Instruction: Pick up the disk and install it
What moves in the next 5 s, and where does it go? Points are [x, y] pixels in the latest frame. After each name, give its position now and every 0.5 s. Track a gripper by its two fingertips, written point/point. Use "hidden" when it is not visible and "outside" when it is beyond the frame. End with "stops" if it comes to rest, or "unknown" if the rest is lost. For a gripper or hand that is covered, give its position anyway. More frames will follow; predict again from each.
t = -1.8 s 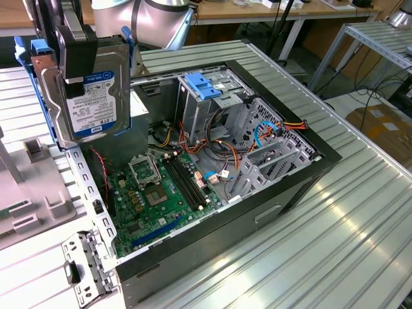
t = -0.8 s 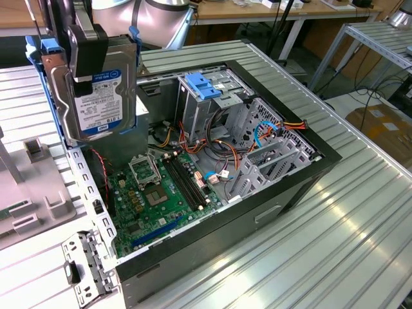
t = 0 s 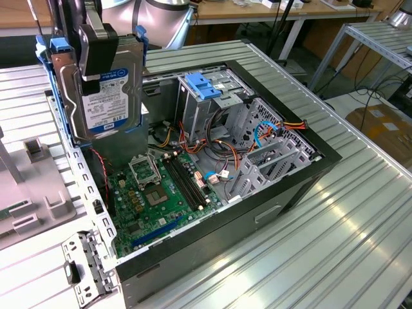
hard disk in blue caddy: [100, 89] [104, 89] [107, 88] [111, 88] [115, 87] [119, 86] [122, 86] [126, 85] [131, 84] [136, 83] [140, 83]
gripper: [81, 80]/[90, 94] [86, 79]/[94, 93] [90, 79]/[98, 92] [94, 78]/[102, 91] [98, 77]/[107, 90] [102, 77]/[111, 90] [106, 76]/[115, 89] [110, 75]/[119, 88] [114, 75]/[123, 87] [119, 74]/[128, 86] [123, 73]/[133, 85]

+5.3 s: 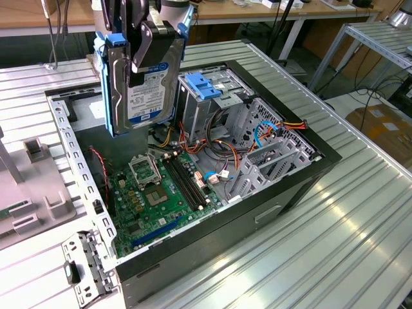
hard disk in blue caddy: [142, 82] [146, 82] [149, 82] [153, 81] [157, 80] [160, 80] [163, 79] [167, 78] [170, 78] [173, 78] [176, 78]
gripper: [126, 73]/[135, 85] [130, 72]/[139, 84] [134, 71]/[143, 83] [137, 71]/[146, 83] [140, 70]/[150, 82] [144, 70]/[154, 81] [148, 69]/[157, 81] [152, 69]/[161, 80] [155, 68]/[164, 80] [157, 69]/[167, 80] [160, 69]/[170, 81]

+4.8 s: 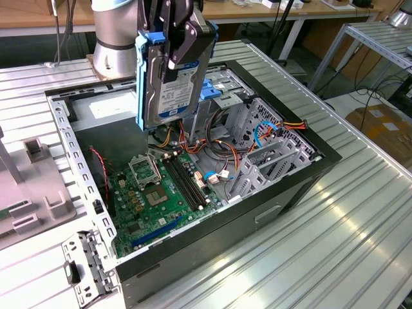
hard disk in blue caddy: [175, 78] [178, 79] [181, 80] [183, 81] [186, 81] [189, 82] [192, 84] [196, 85] [199, 88] [203, 90] [206, 93]
gripper: [159, 69]/[168, 81] [161, 70]/[171, 81] [164, 70]/[174, 81] [168, 71]/[178, 82] [170, 71]/[180, 83] [173, 72]/[183, 84] [177, 73]/[187, 85] [180, 74]/[190, 86] [184, 75]/[195, 87] [189, 78]/[199, 90] [192, 81]/[203, 93]

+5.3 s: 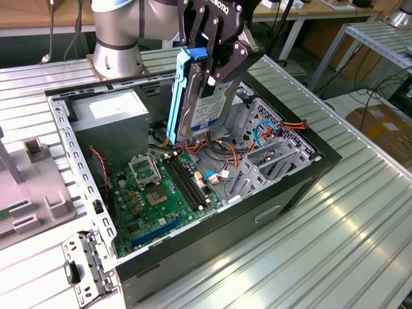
hard disk in blue caddy: [209, 94] [213, 97] [217, 100] [221, 102] [224, 104] [227, 106] [230, 108] [233, 109] [236, 111] [239, 113] [243, 115]
gripper: [194, 83]/[205, 95] [198, 86]/[209, 98] [203, 89]/[214, 102] [206, 91]/[217, 104] [210, 94]/[221, 106] [213, 96]/[225, 109] [217, 98]/[229, 111] [220, 100]/[232, 113] [223, 102]/[236, 115] [226, 103]/[239, 116] [230, 104]/[242, 118]

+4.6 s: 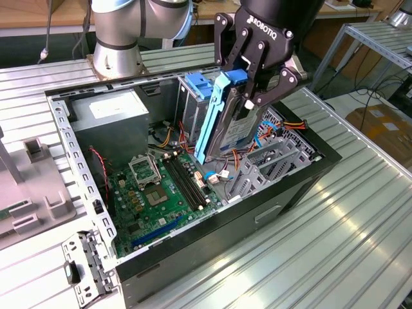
hard disk in blue caddy: [240, 113] [243, 115] [247, 117] [251, 118] [256, 120] [260, 122] [264, 123] [267, 123] [271, 123] [274, 123] [289, 123]
gripper: [227, 103]/[239, 116] [230, 105]/[243, 118] [233, 105]/[246, 119] [238, 107]/[251, 120] [244, 109]/[257, 123] [249, 111]/[262, 124] [252, 112]/[265, 126] [252, 111]/[264, 125] [258, 111]/[270, 125] [265, 112]/[277, 126] [280, 112]/[292, 125]

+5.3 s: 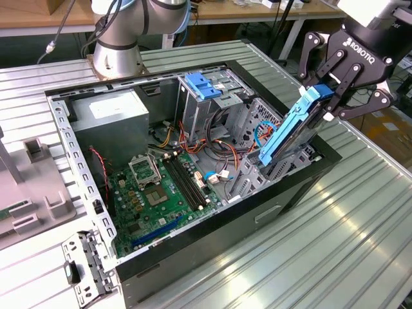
hard disk in blue caddy: [303, 122] [306, 122] [307, 121] [306, 121] [305, 121] [303, 122] [299, 123] [295, 124] [291, 125] [288, 126] [285, 129]
gripper: [301, 111]/[313, 124] [303, 110]/[315, 123] [304, 109]/[317, 122] [304, 109]/[317, 122] [304, 109]/[316, 123] [301, 109]/[313, 122] [298, 112]/[310, 125] [293, 112]/[304, 125] [289, 112]/[300, 124] [287, 114]/[298, 127] [285, 119]/[295, 131]

